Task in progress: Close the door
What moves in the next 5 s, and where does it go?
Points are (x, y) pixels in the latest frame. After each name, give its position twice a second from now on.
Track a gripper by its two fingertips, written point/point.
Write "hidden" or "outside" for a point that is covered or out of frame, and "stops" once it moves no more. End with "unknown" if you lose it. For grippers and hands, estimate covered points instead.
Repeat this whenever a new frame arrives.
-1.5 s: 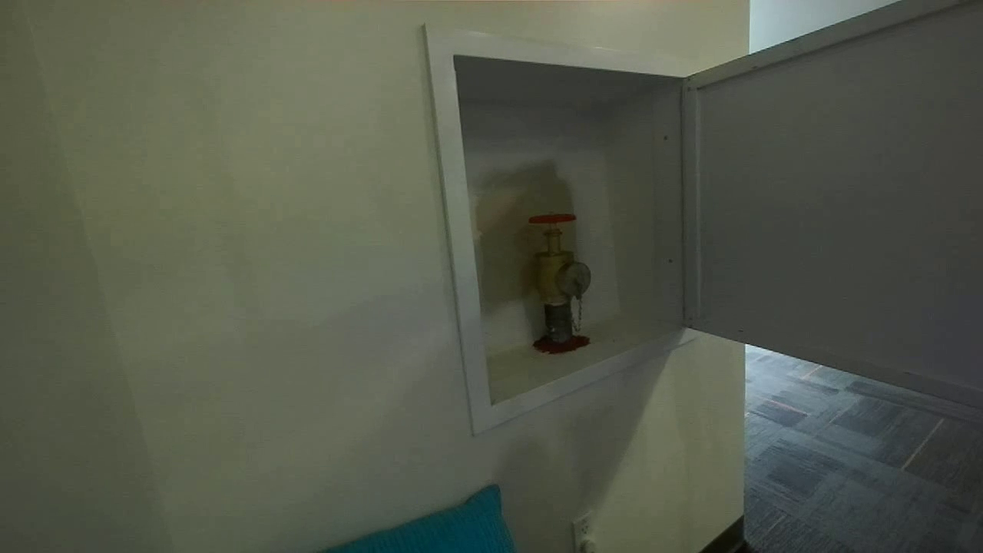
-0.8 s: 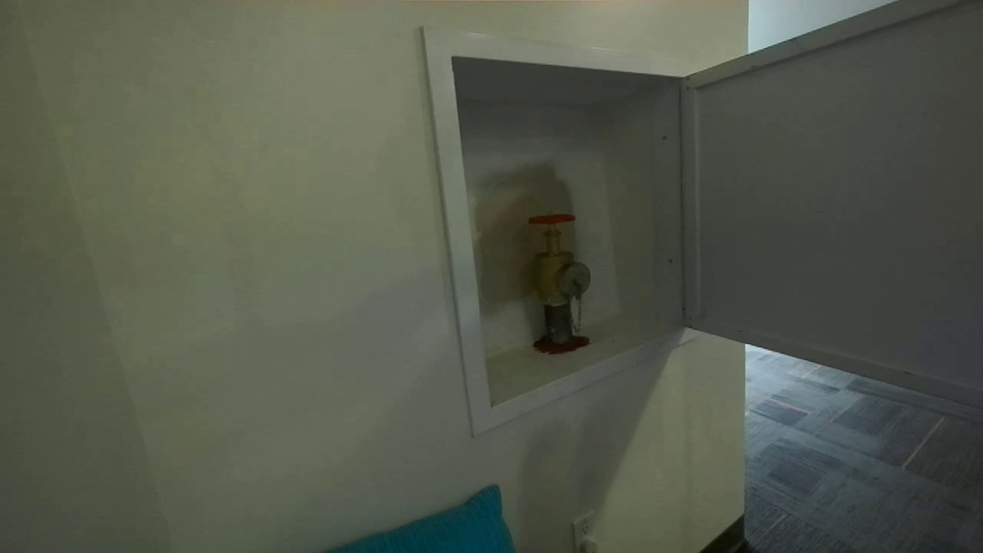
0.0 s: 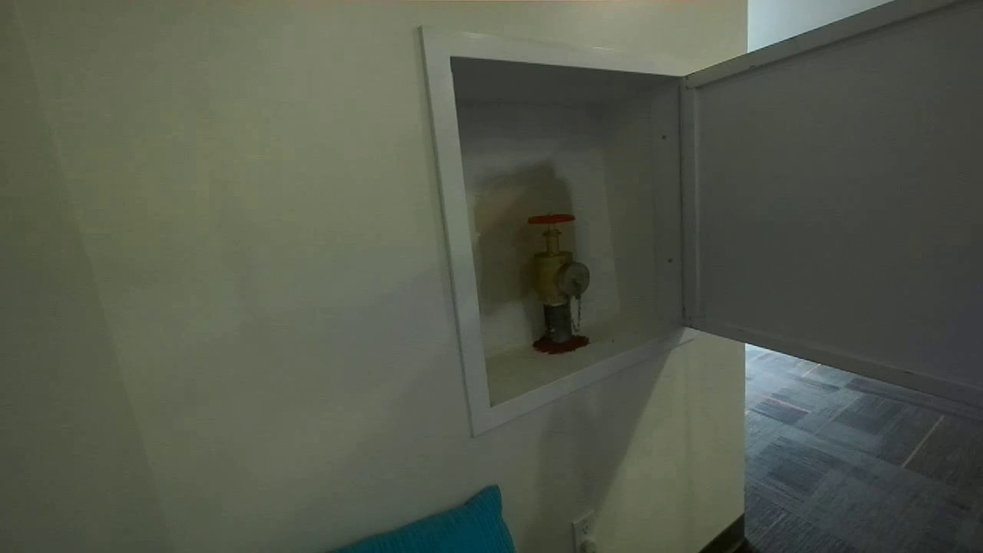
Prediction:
white metal cabinet door: (860, 207) (860, 207) (859, 208) (857, 210) (849, 213) (845, 214) (820, 215) (782, 216) (713, 219) (655, 219) (627, 218)
gripper: outside outside outside outside (970, 204)/(970, 203) (965, 212)/(964, 211) (941, 206)/(941, 206) (852, 178)/(852, 177) (730, 191)/(730, 190) (640, 196)/(640, 196) (596, 197)/(596, 197)

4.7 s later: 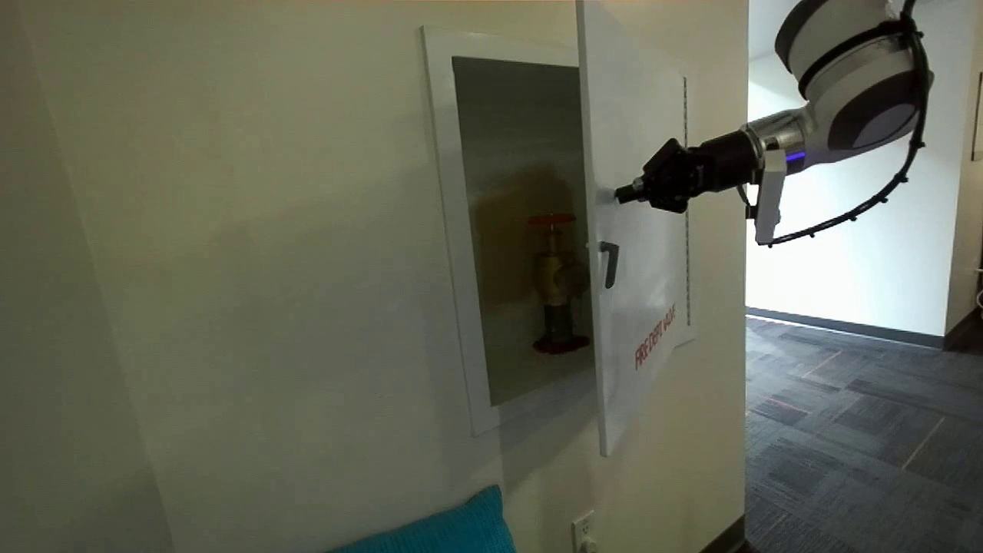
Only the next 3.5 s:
white metal cabinet door: (636, 218) (619, 218) (603, 218) (588, 218) stops
gripper: (618, 197)/(618, 197) (576, 196)/(576, 196) (556, 206)/(556, 205) (541, 213)/(541, 213) (534, 218)/(533, 217) (544, 223)/(543, 223) (617, 242)/(617, 241) (704, 276)/(703, 276)

